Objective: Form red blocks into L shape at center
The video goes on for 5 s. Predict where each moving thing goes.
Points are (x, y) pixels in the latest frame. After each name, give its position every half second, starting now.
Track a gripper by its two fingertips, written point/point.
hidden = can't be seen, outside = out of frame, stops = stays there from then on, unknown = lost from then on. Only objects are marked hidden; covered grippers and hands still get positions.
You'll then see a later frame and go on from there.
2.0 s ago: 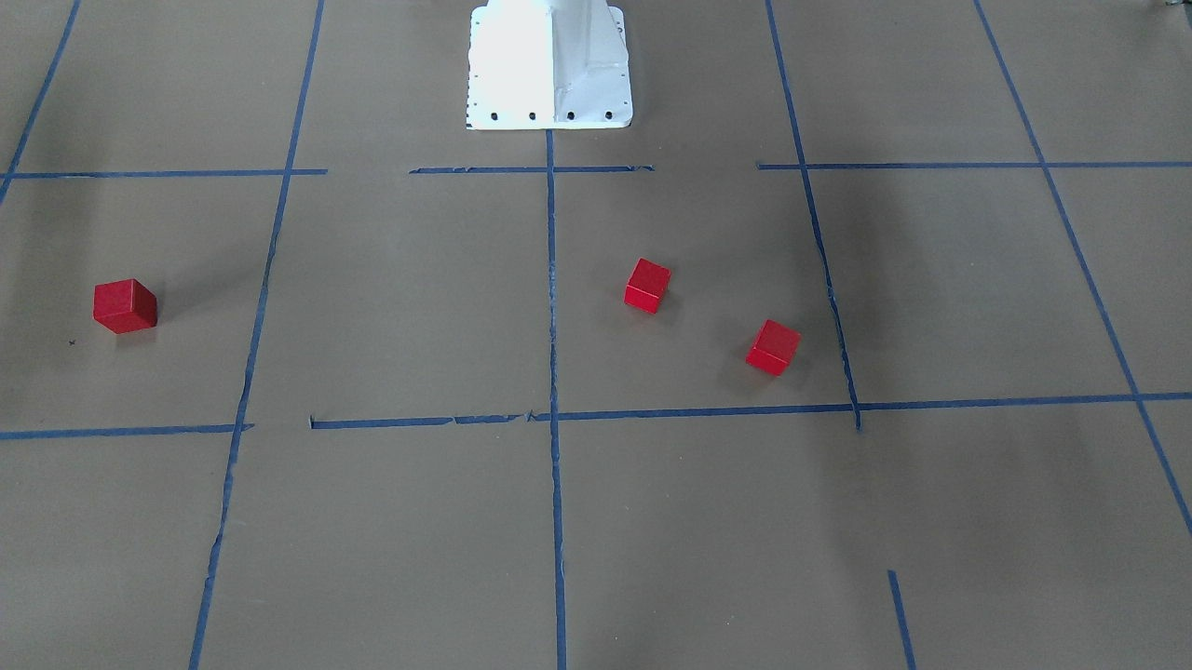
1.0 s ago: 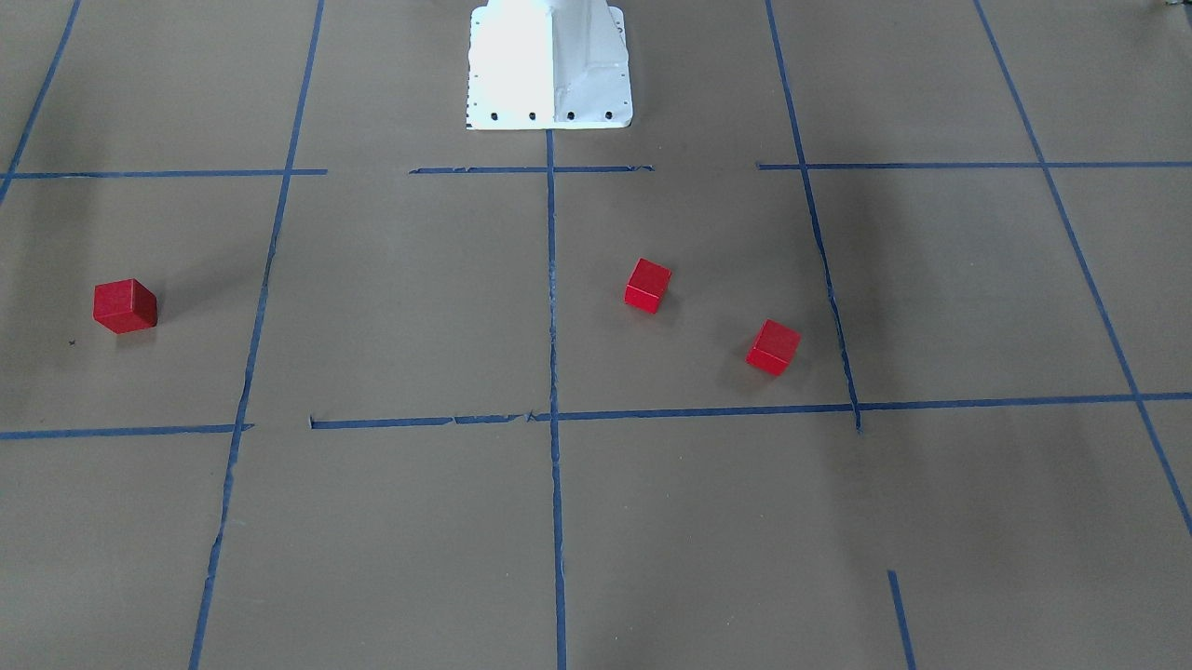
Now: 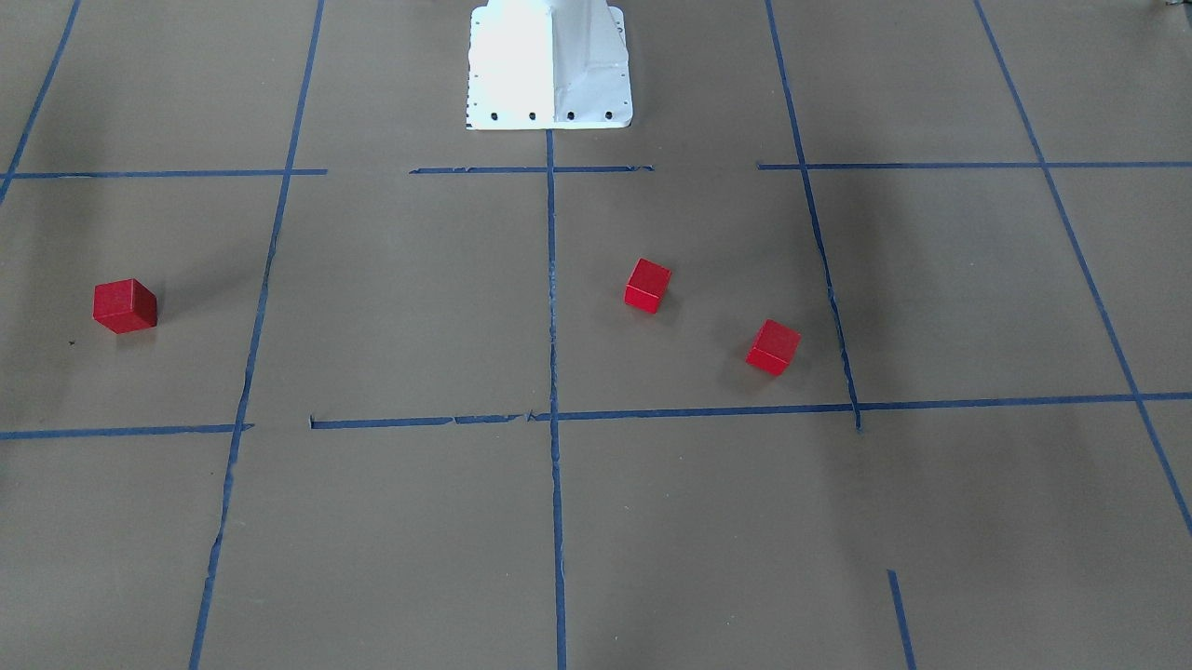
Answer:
red cube: (125, 305) (125, 305) (125, 305) (126, 305) (129, 305) (153, 304) (242, 294) (367, 270) (471, 254) (528, 259) (540, 258)
robot's right gripper: outside (61, 266)/outside (123, 278)/(53, 295) (145, 299)/(77, 315) (150, 304)/(86, 319) (165, 301)/(125, 312) (262, 295)/(221, 306) (397, 272)/(358, 279) (503, 257)/(464, 259) (565, 264)/(527, 262) (573, 265)/(535, 263)

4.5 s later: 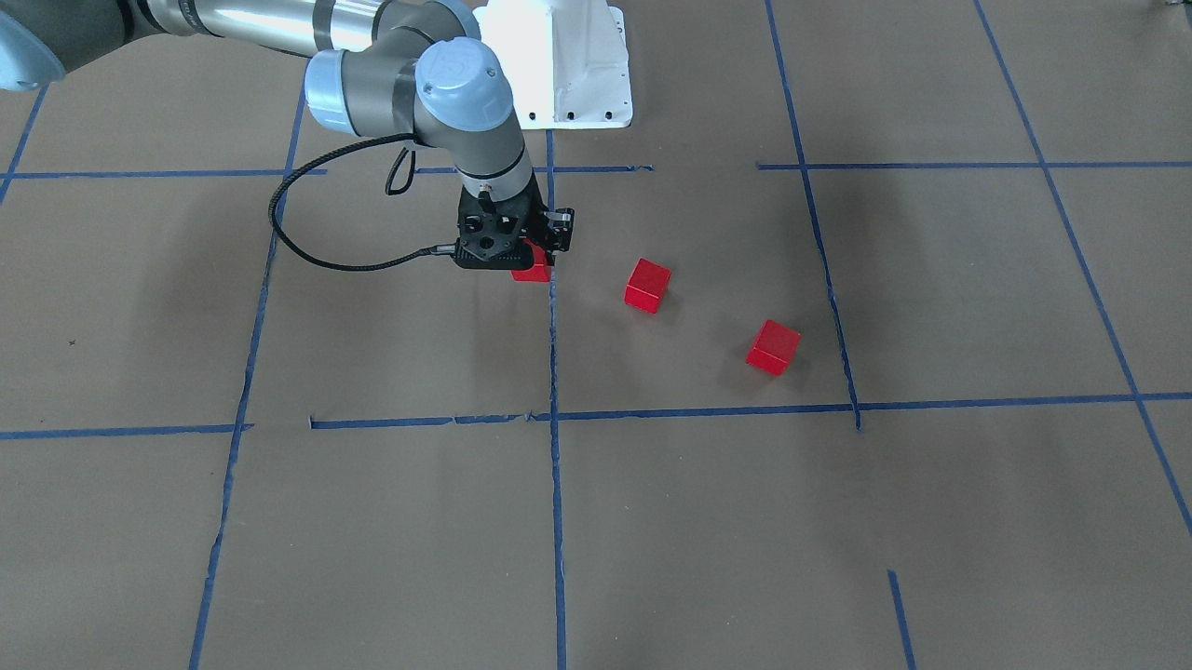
robot's left gripper: outside outside outside outside outside outside outside outside (1132, 268)/(1066, 249) (907, 271)/(847, 238) (767, 265)/(709, 232)
robot's right gripper: (566, 264)/(528, 262) (572, 265)/(535, 263) (573, 264)/(536, 263) (574, 262)/(537, 262) (573, 262)/(536, 262) (571, 262)/(534, 263) (579, 260)/(530, 262) (580, 245)/(516, 250) (514, 214)/(446, 220) (457, 218)/(387, 220) (400, 216)/(330, 215)

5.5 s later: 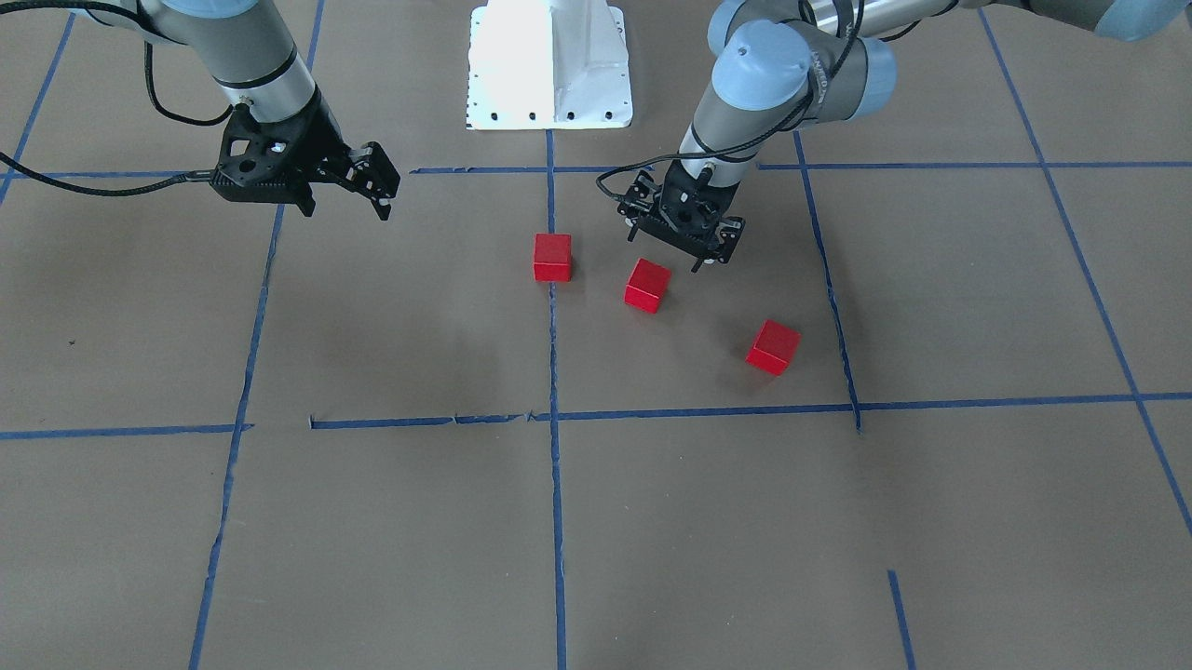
red cube: (646, 285) (646, 285) (645, 286) (639, 290) (621, 301) (595, 296) (574, 293) (561, 294) stops
robot's left gripper: (692, 267)/(634, 239) (674, 287)/(617, 262) (671, 292)/(616, 269) (659, 300)/(626, 286) (638, 310)/(602, 298) (606, 305)/(569, 301) (574, 295)/(537, 298) stops
robot's right gripper: (385, 217)/(315, 214) (378, 216)/(308, 213) (377, 215)/(308, 212) (375, 214)/(305, 210) (362, 219)/(292, 214) (344, 220)/(275, 214) stops

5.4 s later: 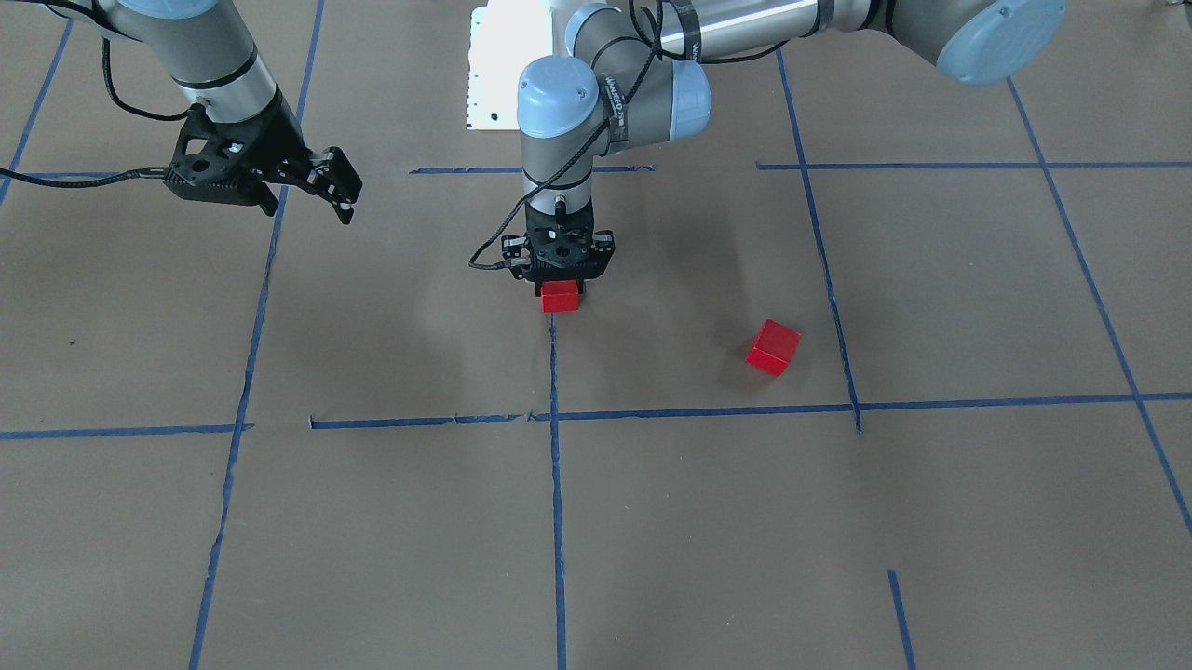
robot's left gripper: (575, 291)/(539, 293) (575, 291)/(539, 293) (585, 284)/(522, 284) (605, 280)/(540, 274) (715, 319)/(647, 305) (808, 360)/(740, 338) (818, 364)/(754, 341) (819, 364)/(755, 342) (809, 362)/(747, 340) (798, 358)/(741, 336) (772, 354)/(736, 341)

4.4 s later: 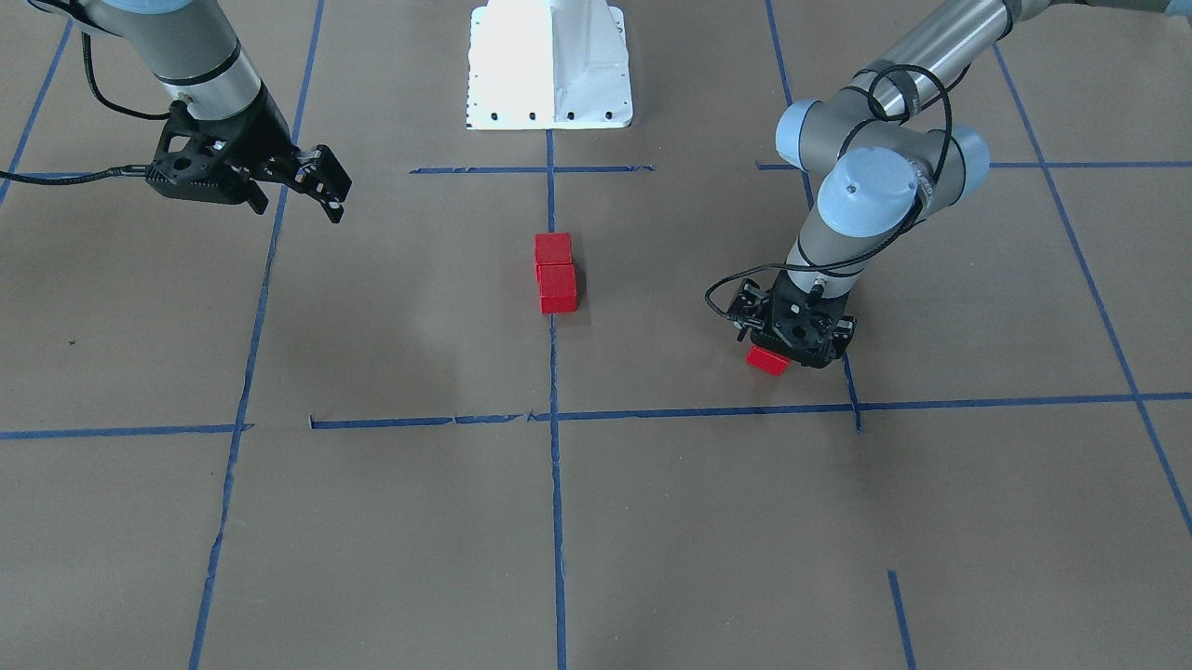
red cube: (773, 346) (758, 346) (720, 318) (671, 277) (621, 241) (625, 252) (625, 263) (616, 270) (608, 277) (602, 281) (599, 283)
robot's left gripper: (803, 359)/(742, 336) (779, 355)/(743, 341) (737, 339)/(699, 336) (693, 264)/(662, 280) (633, 228)/(618, 254) (627, 241)/(621, 269) (633, 250)/(632, 281) (623, 257)/(624, 288) (612, 263)/(613, 293) (606, 266)/(607, 297) (600, 269)/(601, 300)

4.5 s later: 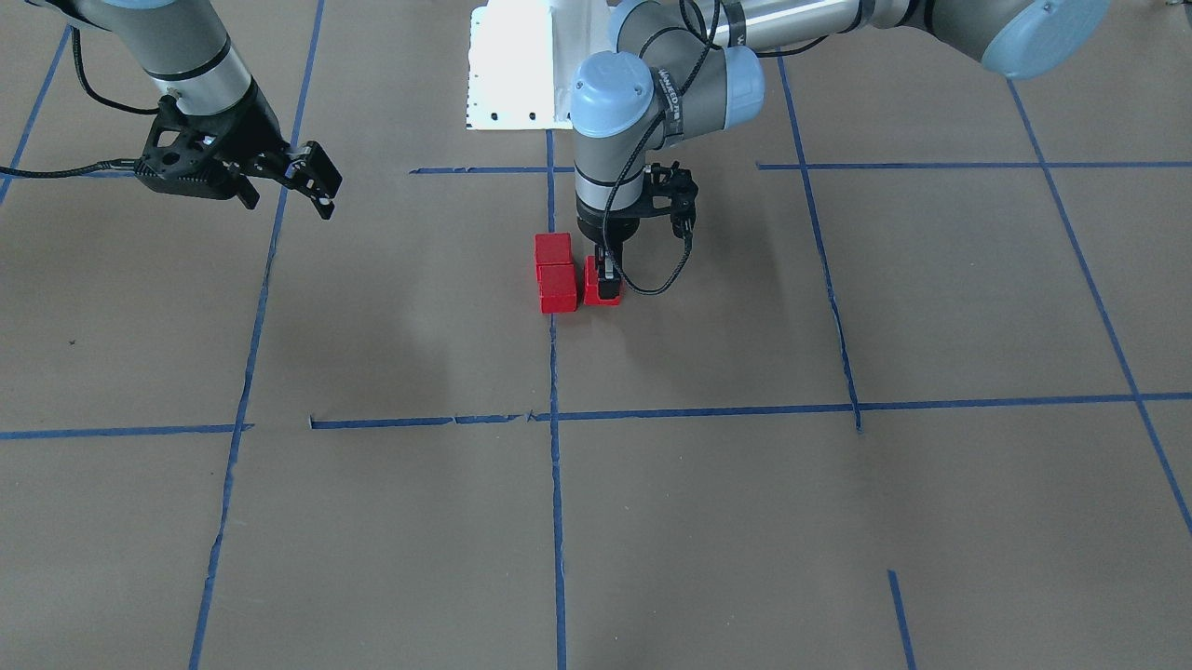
robot's left gripper: (605, 266)/(607, 297) (600, 270)/(601, 300) (599, 271)/(600, 302) (597, 272)/(599, 303) (597, 273)/(599, 304) (588, 258)/(591, 311) (582, 244)/(578, 297) (614, 232)/(599, 286) (700, 221)/(664, 267) (819, 232)/(765, 261) (963, 219)/(902, 233)
robot's right gripper: (327, 215)/(258, 207) (327, 215)/(258, 207) (327, 215)/(258, 207) (327, 215)/(258, 207) (327, 215)/(258, 207) (328, 214)/(258, 206) (324, 213)/(255, 205) (289, 216)/(220, 205) (197, 238)/(127, 225) (116, 235)/(41, 228) outside

